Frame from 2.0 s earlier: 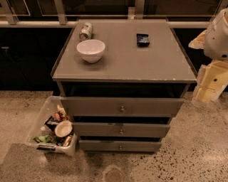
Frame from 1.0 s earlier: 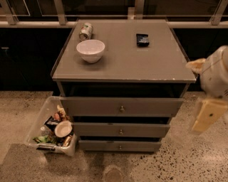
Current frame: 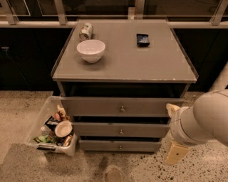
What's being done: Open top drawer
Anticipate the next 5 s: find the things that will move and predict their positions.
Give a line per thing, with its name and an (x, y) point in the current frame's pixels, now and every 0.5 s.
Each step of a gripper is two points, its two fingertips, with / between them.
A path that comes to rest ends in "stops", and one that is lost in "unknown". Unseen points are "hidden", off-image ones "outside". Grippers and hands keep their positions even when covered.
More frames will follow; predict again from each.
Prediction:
robot gripper with yellow fingers: (167, 105)/(167, 164) (163, 100)/(161, 156) (156, 89)/(154, 142) (154, 90)/(152, 143) (149, 99)/(146, 148) (149, 97)/(146, 145) (146, 92)/(142, 138) (140, 84)/(138, 123) (140, 84)/(137, 123) (139, 89)/(135, 129) (138, 95)/(131, 135)

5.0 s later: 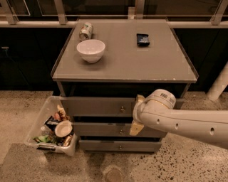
robot gripper with yellow fingers: (138, 95)/(131, 135) (136, 92)/(130, 129) (136, 92)/(130, 125) (136, 93)/(131, 119) (135, 94)/(131, 115) (135, 95)/(131, 113) (135, 96)/(131, 113) (135, 97)/(131, 113) (135, 97)/(130, 113) stops

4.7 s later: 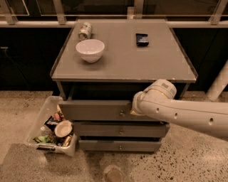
robot gripper with yellow fingers: (135, 98)/(131, 114) (134, 99)/(131, 114) (134, 100)/(131, 115) (134, 101)/(132, 116) (135, 102)/(133, 116) (136, 103)/(134, 117) (137, 103)/(135, 118) (137, 104)/(136, 117) stops

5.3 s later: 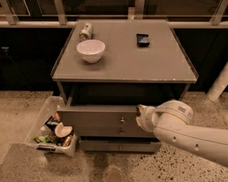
robot gripper with yellow fingers: (138, 106)/(137, 118) (138, 105)/(136, 117) (139, 105)/(138, 117) (140, 105)/(138, 117) (141, 107)/(139, 118) (140, 107)/(138, 118) (141, 109)/(139, 120) (141, 110)/(139, 121) (141, 110)/(139, 121) (140, 111)/(139, 122) (141, 112)/(140, 123)

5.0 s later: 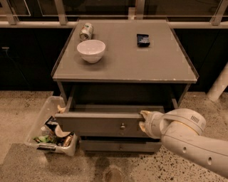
robot gripper with yellow fingers: (141, 112)/(140, 123) (142, 113)/(140, 124) (142, 114)/(140, 124) (142, 115)/(141, 125) (143, 117)/(141, 127) (143, 119)/(142, 128) (143, 122)/(143, 128) (143, 123)/(143, 128) (143, 123)/(143, 128) (148, 138)/(148, 143) (152, 138)/(149, 155)

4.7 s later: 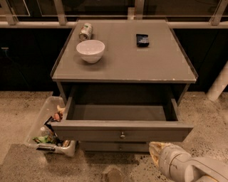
robot gripper with yellow fingers: (150, 143)/(149, 148) (154, 136)/(149, 159) (157, 128)/(149, 170) (159, 120)/(149, 173) (156, 111)/(148, 161) (152, 107)/(146, 154) (149, 111)/(144, 151) (147, 116)/(143, 144) (146, 119)/(144, 137) (146, 118)/(144, 134) (147, 120)/(144, 135)

